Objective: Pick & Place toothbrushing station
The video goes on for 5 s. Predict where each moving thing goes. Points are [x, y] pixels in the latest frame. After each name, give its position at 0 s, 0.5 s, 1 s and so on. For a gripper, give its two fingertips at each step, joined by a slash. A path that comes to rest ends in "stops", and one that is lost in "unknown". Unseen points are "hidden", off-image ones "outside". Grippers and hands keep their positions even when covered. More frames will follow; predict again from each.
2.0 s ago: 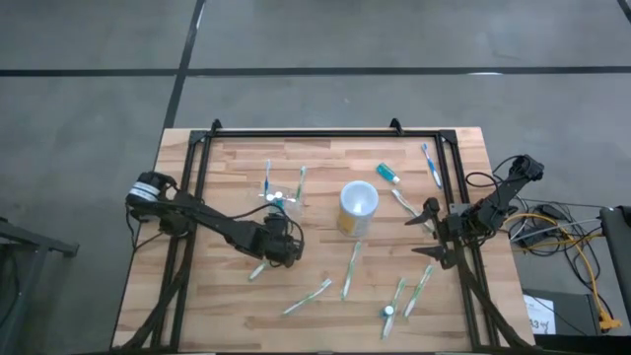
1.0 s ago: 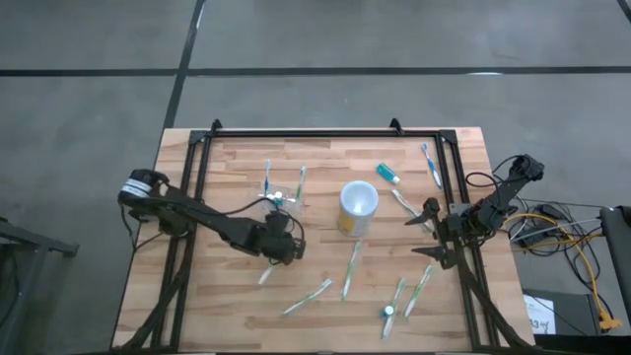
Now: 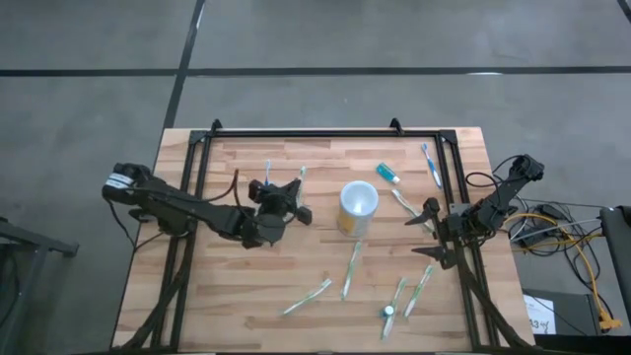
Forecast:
green and white toothbrush: hidden hidden [305, 185] [302, 190] [300, 194] [299, 198] [299, 202] stops
robot's left gripper: [297, 179]/[297, 179] [310, 165]/[311, 165] [315, 168]/[315, 168] [312, 166]/[312, 166] [309, 173]/[310, 174] [311, 179]/[311, 180] [310, 179]/[313, 182] [311, 180]/[313, 183] [303, 186]/[305, 188] [295, 186]/[297, 188] [297, 197]/[299, 201]

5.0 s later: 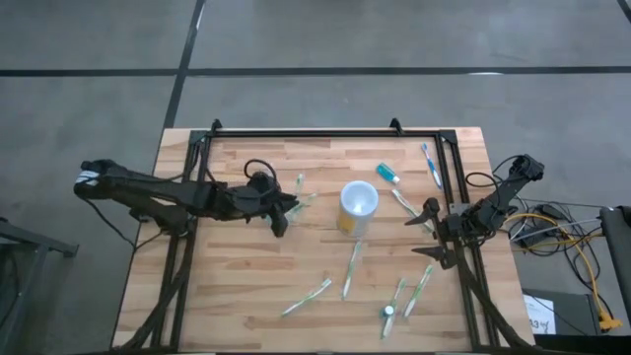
green and white toothbrush: [308, 298] [308, 298] [308, 298] [308, 298] [308, 298] [306, 297] [304, 296] [303, 295] [284, 293] [264, 294] [259, 296]
robot's left gripper: [297, 197]/[299, 201] [300, 234]/[302, 244] [300, 267]/[303, 276] [313, 275]/[316, 284] [311, 277]/[315, 286] [304, 294]/[306, 303] [299, 294]/[301, 303] [296, 297]/[296, 299] [277, 297]/[279, 298] [255, 296]/[256, 297] [253, 301]/[255, 302]

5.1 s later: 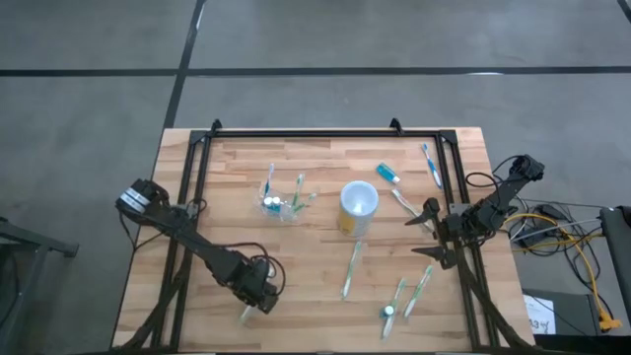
green and white toothbrush: [258, 297] [257, 300] [257, 300] [257, 301] [257, 300] [258, 299] [269, 280] [279, 237] [284, 205] [288, 196] [289, 197]
robot's left gripper: [253, 301]/[256, 302] [257, 293]/[264, 297] [267, 264]/[274, 267] [269, 267]/[276, 271] [271, 272]/[277, 275] [275, 273]/[275, 274] [287, 258]/[287, 258] [287, 222]/[287, 222] [281, 193]/[281, 193] [289, 176]/[289, 176] [286, 185]/[286, 185]

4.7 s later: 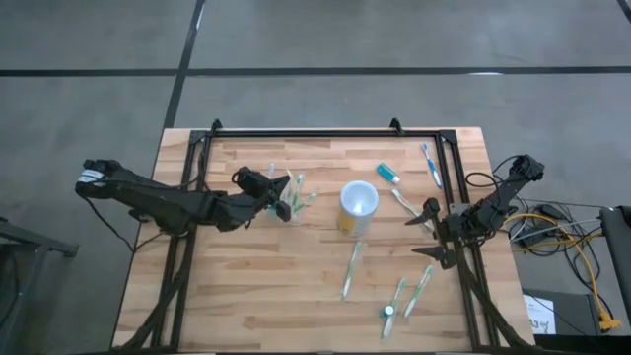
robot's left gripper: [288, 177]/[288, 177] [285, 190]/[285, 190] [285, 193]/[286, 194] [291, 196]/[295, 200] [300, 210]/[303, 216] [301, 238]/[302, 244] [286, 235]/[285, 245] [273, 212]/[276, 218] [263, 207]/[268, 209] [257, 191]/[263, 191] [253, 200]/[259, 197]

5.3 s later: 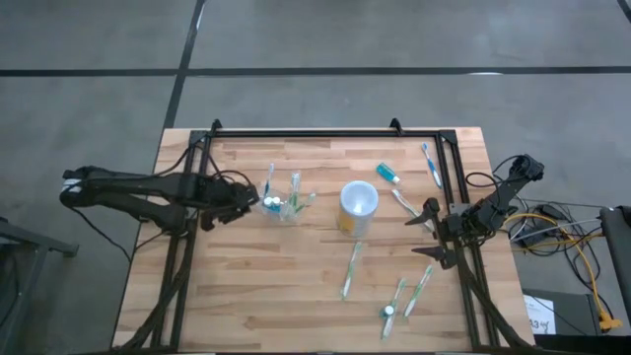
clear plastic toothbrush holder: [278, 206] [278, 206] [278, 207] [277, 209] [277, 212] [277, 216] [278, 226] [279, 235] [279, 244] [286, 255] [293, 265]
green and white toothbrush: [300, 206] [300, 206] [299, 207] [296, 214] [293, 221] [292, 228] [294, 237] [293, 247] [292, 257] [298, 271] [305, 286]
green and white toothbrush: [292, 195] [292, 195] [292, 197] [291, 203] [290, 209] [289, 214] [292, 225] [292, 234] [292, 244] [299, 257] [306, 272]
green and white toothbrush: [296, 195] [296, 195] [296, 196] [294, 202] [293, 208] [292, 214] [294, 225] [294, 234] [294, 244] [301, 257] [308, 272]
blue and white toothbrush: [268, 184] [268, 184] [268, 185] [270, 187] [271, 190] [271, 195] [272, 203] [274, 212] [275, 221] [283, 233] [292, 244]
small teal toothpaste tube: [269, 204] [269, 204] [269, 205] [268, 207] [267, 210] [267, 214] [267, 223] [268, 231] [269, 240] [276, 250] [283, 260]
small teal toothpaste tube: [276, 204] [276, 204] [276, 205] [274, 208] [273, 212] [272, 219] [273, 228] [273, 237] [273, 246] [280, 257] [286, 268]
robot's left gripper: [246, 213]/[252, 209] [251, 203]/[257, 199] [251, 201]/[256, 196] [254, 202]/[259, 197] [256, 201]/[258, 200] [259, 202]/[260, 201] [255, 215]/[257, 213] [252, 222]/[253, 222] [256, 228]/[258, 228] [266, 237]/[267, 236] [278, 249]/[279, 248]

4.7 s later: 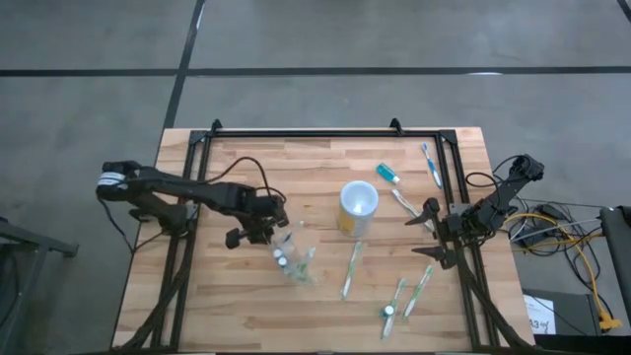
clear plastic toothbrush holder: [289, 259] [295, 269] [304, 275] [316, 276] [321, 276] [321, 276] [323, 273] stops
green and white toothbrush: [302, 277] [307, 292] [316, 301] [329, 300] [335, 300] [335, 300] [341, 293] [344, 289] stops
green and white toothbrush: [303, 263] [308, 277] [317, 286] [330, 284] [336, 283] [336, 282] [340, 278] stops
green and white toothbrush: [305, 263] [310, 277] [319, 286] [332, 284] [338, 283] [338, 282] [341, 278] stops
blue and white toothbrush: [287, 238] [295, 249] [304, 256] [314, 256] [317, 256] [317, 255] [319, 252] stops
small teal toothpaste tube: [279, 254] [285, 264] [294, 270] [306, 271] [311, 271] stops
small teal toothpaste tube: [283, 261] [288, 272] [296, 279] [309, 280] [314, 280] [314, 279] stops
robot's left gripper: [270, 242]/[271, 242] [279, 251]/[280, 251] [290, 253]/[291, 252] [301, 257]/[302, 256] [301, 257]/[303, 257] [301, 258]/[302, 257] [299, 258]/[304, 256] [294, 250]/[299, 247] [297, 196]/[300, 198] [274, 201]/[273, 208] [257, 210]/[255, 217]

